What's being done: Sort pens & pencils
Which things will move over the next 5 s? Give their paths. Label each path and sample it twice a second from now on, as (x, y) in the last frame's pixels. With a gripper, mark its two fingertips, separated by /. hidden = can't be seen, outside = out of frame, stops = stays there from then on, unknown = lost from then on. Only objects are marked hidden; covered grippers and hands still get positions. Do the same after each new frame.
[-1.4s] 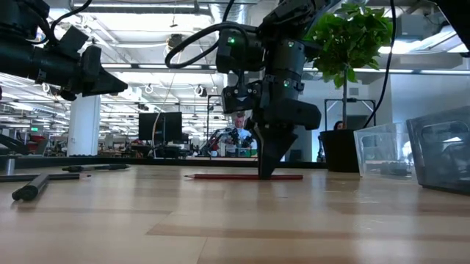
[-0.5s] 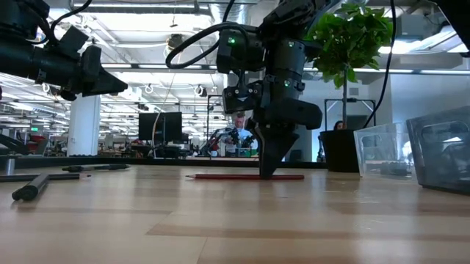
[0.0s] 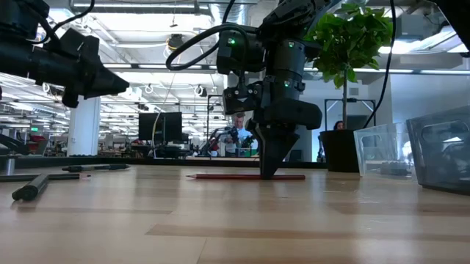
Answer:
red pencil: (247, 177) (255, 177) (264, 177) (270, 177) (268, 177) (260, 177) (192, 177) stops
robot's left gripper: (126, 89)/(128, 86) (129, 88)/(130, 85) (131, 86)/(131, 82) (130, 85)/(130, 81) (130, 85)/(130, 81) (130, 85)/(130, 81) (131, 85)/(130, 82) (131, 87)/(130, 83) (124, 36)/(119, 31) (118, 98)/(116, 94) (133, 88)/(130, 83)
robot's right gripper: (269, 195)/(267, 193) (276, 195)/(274, 194) (289, 196)/(287, 195) (296, 204)/(294, 203) (287, 203)/(286, 203) (277, 203)/(276, 202) (210, 190)/(209, 190) (212, 194)/(212, 194) (210, 191)/(210, 191) (209, 186)/(209, 186) (208, 185)/(208, 185)

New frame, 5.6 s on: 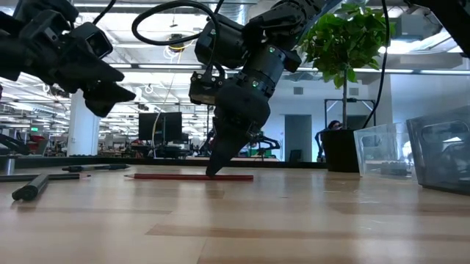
robot's left gripper: (136, 94)/(124, 77) (134, 104)/(118, 84) (139, 136)/(125, 123) (138, 171)/(126, 172) (134, 180)/(122, 185) (124, 183)/(116, 186) (124, 183)/(119, 185) (122, 184)/(122, 184) (120, 185)/(120, 185) stops

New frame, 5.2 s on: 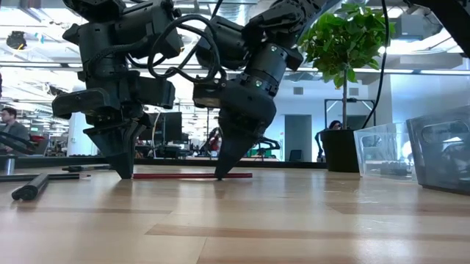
red pencil: (188, 176) (188, 176) (188, 176) (191, 172) (198, 161) (218, 162) (252, 121) (350, 78) (442, 89) (465, 116) (465, 130)
robot's left gripper: (117, 185)/(117, 185) (117, 186)/(117, 186) (117, 186)/(117, 186) (128, 181)/(127, 182) (144, 150)/(143, 150) (146, 149)/(145, 149) (129, 153)/(128, 153) (134, 151)/(133, 151) (151, 148)/(151, 149) stops
robot's right gripper: (220, 191)/(220, 190) (244, 198)/(242, 196) (249, 198)/(248, 198) (248, 198)/(247, 197) (252, 187)/(252, 187) (265, 178)/(265, 178) (291, 138)/(291, 139) (398, 71)/(398, 72) outside outside outside

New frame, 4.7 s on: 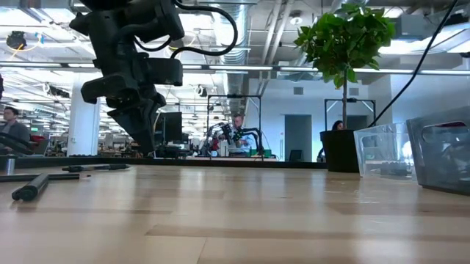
black pen: (33, 187) (33, 187) (33, 187) (33, 187) (33, 187) (33, 187) (33, 187) (33, 187) (34, 187) (40, 187) (45, 187)
robot's left gripper: (153, 150)/(153, 150) (153, 150)/(153, 150) (153, 147)/(152, 147) (139, 104)/(138, 104) (98, 92)/(97, 91) (88, 77)/(86, 76) (57, 144)/(54, 144) (57, 149)/(54, 149) (82, 148)/(63, 149) (73, 155)/(52, 156) (55, 185)/(34, 187)
robot's right gripper: outside outside outside (404, 77)/(404, 78) (270, 51)/(271, 57) (246, 30)/(250, 42) (247, 31)/(251, 44) (251, 36)/(255, 48) (253, 39)/(257, 51) (256, 42)/(259, 53) (256, 43)/(259, 54)

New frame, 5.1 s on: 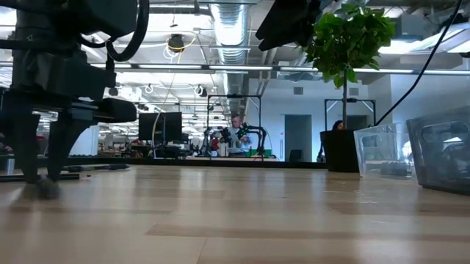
black pen: (46, 187) (76, 183) (138, 147) (215, 93) (251, 66) (264, 52) (268, 46) (269, 48) (270, 50) (272, 51) (274, 53)
robot's left gripper: (52, 186)/(37, 187) (50, 185)/(44, 186) (103, 150)/(99, 151) (183, 99)/(181, 100) (220, 69)/(219, 70) (230, 59)/(229, 61) (235, 52)/(234, 54) (235, 53)/(234, 55) (234, 51)/(233, 54) (237, 48)/(235, 52) (238, 49)/(236, 53)
robot's right gripper: (256, 43)/(259, 54) (265, 41)/(266, 56) (279, 40)/(281, 62) (277, 27)/(286, 62) (268, 20)/(277, 56) (266, 33)/(276, 63) (267, 35)/(276, 64) (270, 46)/(273, 55) (275, 52)/(277, 58) (277, 55)/(279, 59) (282, 59)/(284, 62)

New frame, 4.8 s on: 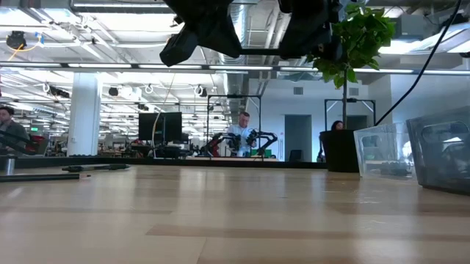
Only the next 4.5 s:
black pen: (274, 52) (273, 54) (316, 65) (359, 76) (419, 85) (426, 134) (415, 162) (411, 173) stops
robot's left gripper: (239, 48)/(237, 53) (237, 50)/(235, 55) (231, 53)/(222, 69) (198, 88)/(185, 102) (194, 99)/(181, 110) (193, 100)/(179, 111) (193, 100)/(180, 111) (173, 84)/(160, 89) (139, 64)/(142, 58) (124, 105)/(130, 105)
robot's right gripper: (280, 57)/(282, 61) (286, 61)/(287, 64) (304, 75)/(306, 78) (374, 84)/(376, 85) (441, 94)/(441, 93) (459, 142)/(457, 140) (457, 148)/(453, 142) (407, 105)/(405, 101) (332, 62)/(338, 66) (315, 62)/(321, 68)

